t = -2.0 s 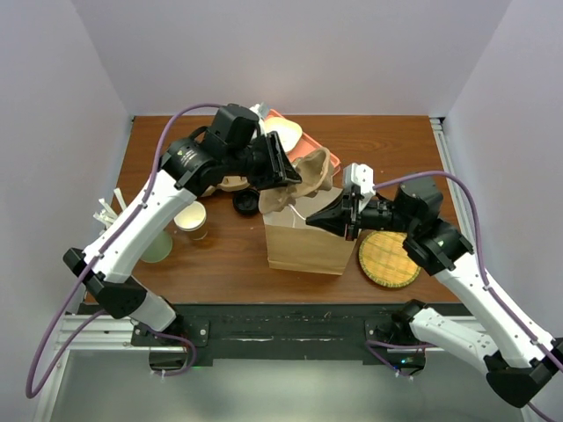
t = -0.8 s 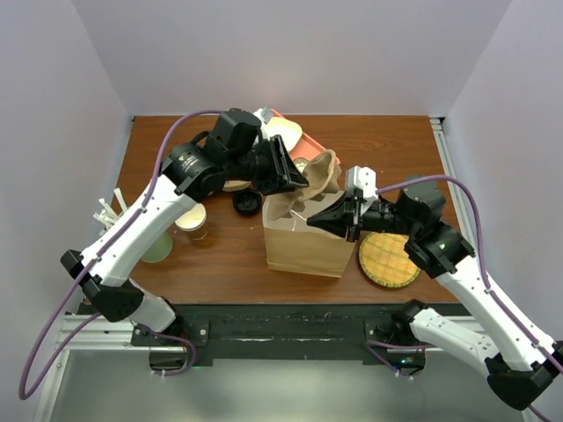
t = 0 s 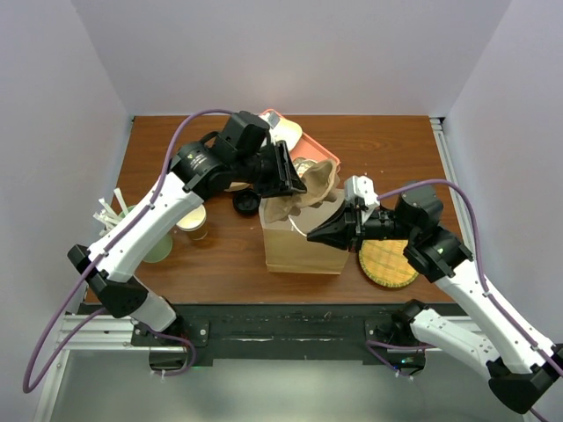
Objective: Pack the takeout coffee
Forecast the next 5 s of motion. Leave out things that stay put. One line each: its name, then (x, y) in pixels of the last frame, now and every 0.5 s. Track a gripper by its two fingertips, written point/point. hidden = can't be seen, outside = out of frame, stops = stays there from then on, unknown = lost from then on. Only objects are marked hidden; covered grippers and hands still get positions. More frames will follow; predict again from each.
brown paper bag: (304, 232) (299, 233) (293, 229) (291, 229) (284, 228) (282, 228) (281, 228) (281, 228) (280, 229) stops
cardboard cup carrier: (303, 192) (299, 193) (292, 199) (289, 196) (285, 198) (283, 199) (283, 201) (282, 203) (282, 205) (283, 210) (283, 212)
robot's left gripper: (294, 192)/(304, 189) (291, 193)/(302, 191) (287, 197)/(298, 196) (283, 194)/(294, 195) (278, 194)/(289, 195) (278, 193)/(289, 195) (278, 196)/(289, 199) (279, 197)/(290, 199) (278, 197)/(289, 200) (281, 206)/(292, 209) (280, 206)/(291, 210)
robot's right gripper: (307, 237)/(307, 235) (307, 248)/(306, 237) (316, 210)/(321, 192) (374, 153)/(388, 155) (340, 187)/(351, 188) (325, 189)/(334, 190) (327, 194)/(334, 194) (327, 196)/(332, 197) (330, 198)/(331, 198) stops

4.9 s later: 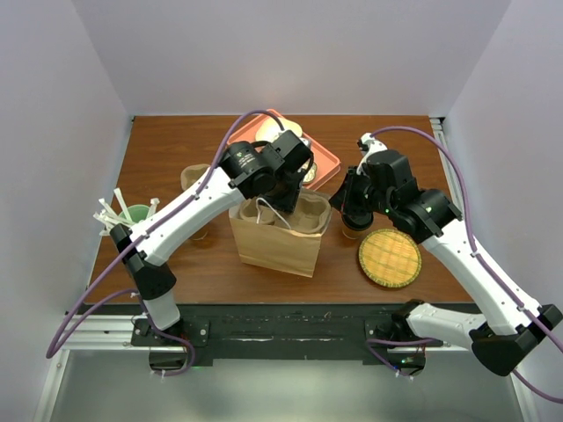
brown paper bag: (279, 232) (277, 233) (276, 233) (276, 233) (276, 231) (279, 224) (280, 223) (280, 216) (285, 210) (286, 217) (286, 217)
robot's left gripper: (280, 207)/(291, 210) (277, 207)/(288, 210) (274, 208)/(285, 211) (272, 207)/(292, 213) (276, 200)/(297, 207) (248, 177)/(270, 181) (229, 196)/(247, 199) (244, 197)/(244, 197) (247, 191)/(250, 191) (231, 200)/(251, 203) (230, 195)/(249, 197)
robot's right gripper: (331, 202)/(331, 202) (330, 202)/(330, 202) (328, 202)/(328, 202) (328, 202)/(329, 202) (329, 197)/(330, 197) (320, 181)/(329, 181) (324, 192)/(336, 193) (326, 192)/(326, 192) (322, 184)/(326, 185) (325, 192)/(336, 195) (328, 173)/(339, 174)

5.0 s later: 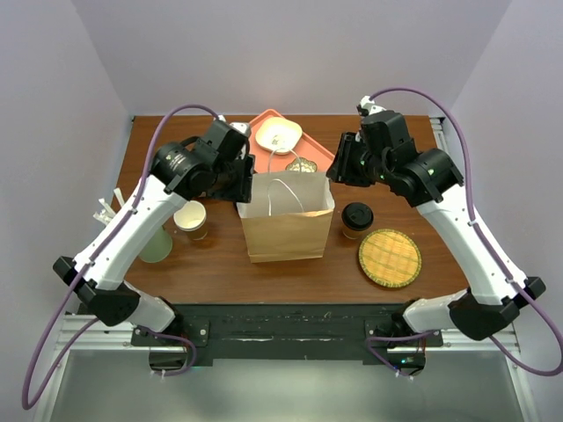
brown paper bag: (286, 217) (288, 217) (282, 226) stops
coffee cup with black lid: (356, 220) (356, 220) (356, 220) (356, 221) (355, 222) (355, 222) (355, 222) (356, 221) (357, 220) (357, 198) (336, 184)
robot's left gripper: (231, 195)/(249, 197) (245, 199)/(245, 199) (240, 209)/(240, 209) (222, 205)/(241, 210) (219, 205)/(240, 211) (217, 204)/(239, 209) (215, 203)/(238, 209) (215, 203)/(238, 209) (216, 205)/(237, 210) (220, 204)/(239, 207) (233, 203)/(246, 205)
robot's right gripper: (328, 173)/(339, 174) (335, 173)/(351, 175) (365, 180)/(387, 186) (355, 210)/(382, 214) (349, 212)/(375, 214) (347, 207)/(373, 209) (344, 210)/(371, 211) (344, 212)/(371, 213) (346, 216)/(370, 216) (346, 189)/(371, 188) (345, 161)/(369, 149)

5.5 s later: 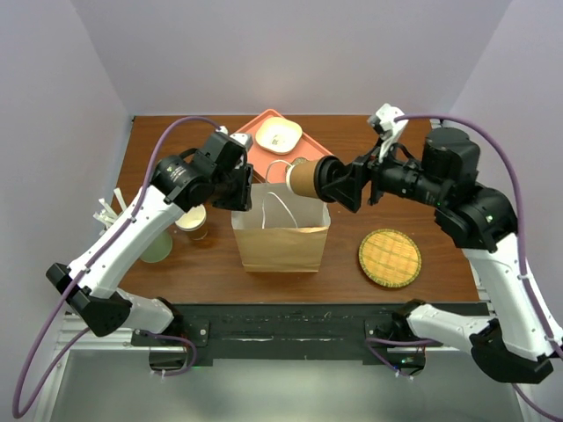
brown paper bag: (281, 228) (281, 228) (291, 229) (293, 228) (293, 230) (290, 238) (290, 243) (293, 246) (297, 247) (300, 244) (301, 244)
coffee cup with black lid: (313, 178) (299, 194) (298, 204) hidden hidden hidden hidden hidden hidden hidden hidden
robot's left gripper: (238, 203)/(250, 205) (231, 200)/(244, 201) (253, 202)/(253, 202) (259, 203)/(259, 203) (263, 203)/(263, 203) (259, 213)/(265, 217) (250, 221)/(260, 228) (256, 225)/(256, 225) (260, 235)/(260, 235) stops
robot's right gripper: (324, 187)/(342, 168) (302, 202)/(318, 181) (298, 214)/(311, 189) (310, 228)/(321, 200) (307, 238)/(316, 210) (310, 253)/(315, 224) (311, 273)/(313, 243) (301, 266)/(304, 237) (294, 256)/(298, 227) (308, 251)/(311, 223) (309, 249)/(310, 222)

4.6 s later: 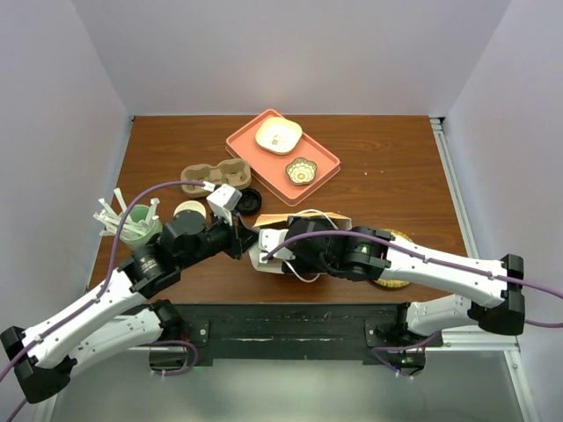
robot's right gripper: (308, 251)/(311, 224) (309, 249)/(310, 222) (318, 247)/(316, 221) (318, 245)/(314, 220) (320, 251)/(316, 226) (320, 252)/(317, 227) (315, 246)/(313, 221) (310, 256)/(306, 230) (307, 249)/(304, 225) (307, 246)/(305, 222) (316, 250)/(313, 224)

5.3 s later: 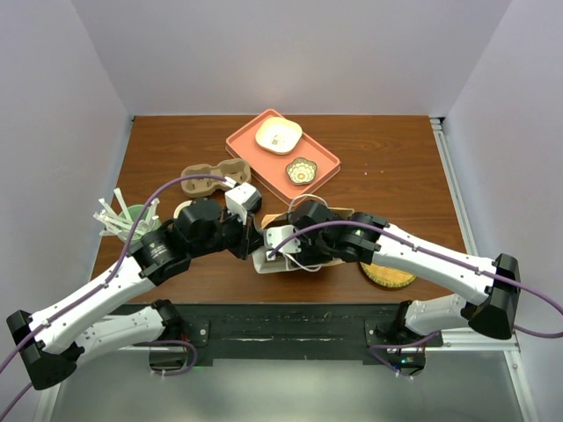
robot's right gripper: (314, 246)/(312, 220) (316, 254)/(312, 229) (313, 246)/(312, 221) (319, 247)/(317, 222) (319, 247)/(316, 221) (322, 245)/(319, 219) (326, 244)/(323, 218) (323, 245)/(319, 221) (320, 243)/(317, 218) (317, 242)/(315, 218) (315, 240)/(314, 216)

